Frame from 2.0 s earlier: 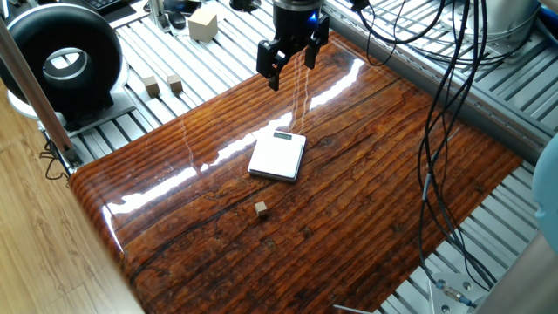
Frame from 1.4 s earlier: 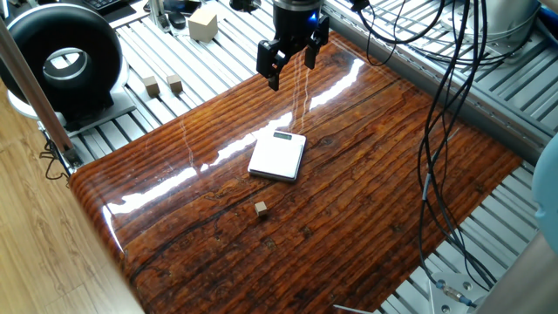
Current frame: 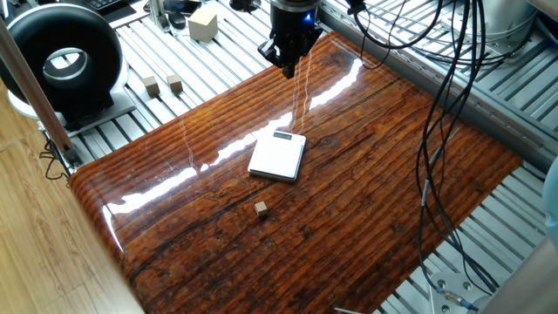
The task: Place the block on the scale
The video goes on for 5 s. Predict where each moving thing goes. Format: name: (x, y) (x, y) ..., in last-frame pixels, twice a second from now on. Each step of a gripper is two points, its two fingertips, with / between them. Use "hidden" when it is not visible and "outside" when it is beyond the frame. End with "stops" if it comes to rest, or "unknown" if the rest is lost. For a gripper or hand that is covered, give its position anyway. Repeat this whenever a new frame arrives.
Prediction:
gripper: (287, 75)/(287, 75) (287, 75)/(287, 75) (287, 75)/(287, 75) (285, 79)/(285, 79) (283, 82)/(284, 82) (275, 100)/(275, 100) (269, 135)/(269, 135) (268, 166)/(268, 166) (271, 187)/(271, 187) (288, 193)/(289, 193) (278, 195)/(283, 190)

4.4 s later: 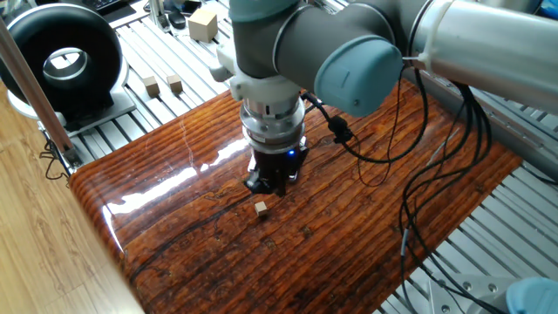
gripper: (279, 193)/(280, 193) (286, 193)/(286, 193) (265, 197)/(281, 182) (242, 205)/(268, 186) (243, 204)/(266, 190) (248, 203)/(271, 193) (247, 207)/(270, 198) (249, 208)/(269, 199) (251, 209)/(271, 201) (251, 211)/(269, 204) (254, 212)/(268, 206)

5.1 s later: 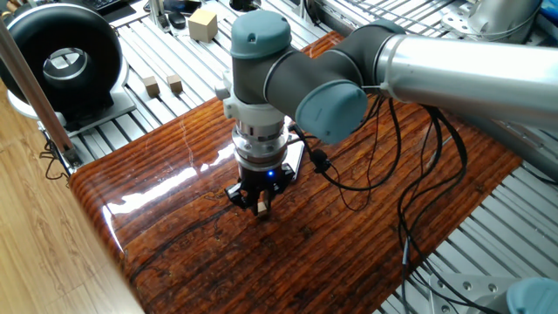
small wooden block: (261, 208) (263, 208) (265, 192) (267, 168) (265, 158) (263, 163) (262, 165) (266, 158) (270, 152) stops
gripper: (255, 212)/(267, 207) (259, 211)/(269, 207) (263, 194)/(272, 189) (264, 167)/(271, 161) (262, 158)/(268, 152) (259, 167)/(266, 161) (258, 169)/(264, 163) (263, 160)/(269, 153) (268, 154)/(273, 147) stops

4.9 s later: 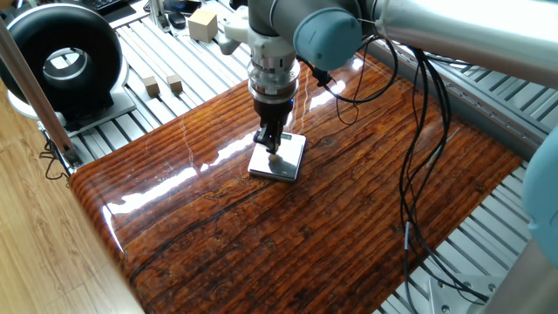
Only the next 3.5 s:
gripper: (271, 152)/(276, 145) (271, 153)/(275, 145) (270, 154)/(276, 144) (270, 155)/(276, 143) (270, 156)/(277, 143) (266, 152)/(273, 141) (248, 163)/(255, 156) (240, 174)/(246, 169)

